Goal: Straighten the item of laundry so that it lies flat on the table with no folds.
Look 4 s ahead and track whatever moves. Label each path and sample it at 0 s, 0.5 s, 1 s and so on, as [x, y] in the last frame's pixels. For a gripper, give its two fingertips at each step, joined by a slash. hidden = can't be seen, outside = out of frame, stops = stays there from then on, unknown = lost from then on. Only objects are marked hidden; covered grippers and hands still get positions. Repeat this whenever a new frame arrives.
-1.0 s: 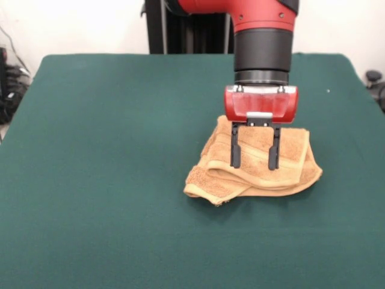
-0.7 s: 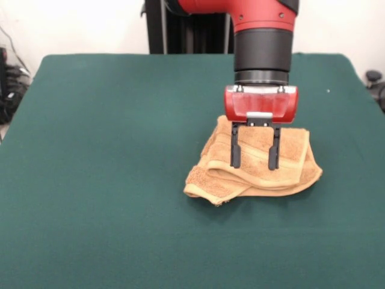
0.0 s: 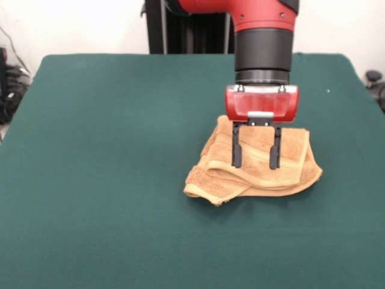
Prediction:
gripper: [270, 168]/[243, 166] [273, 166]/[246, 165] [273, 166]/[246, 165] [275, 166]/[247, 165] [275, 166]/[248, 165] [276, 167]/[248, 166] [281, 167]/[253, 166] [289, 165]/[261, 164] [297, 160]/[268, 159]

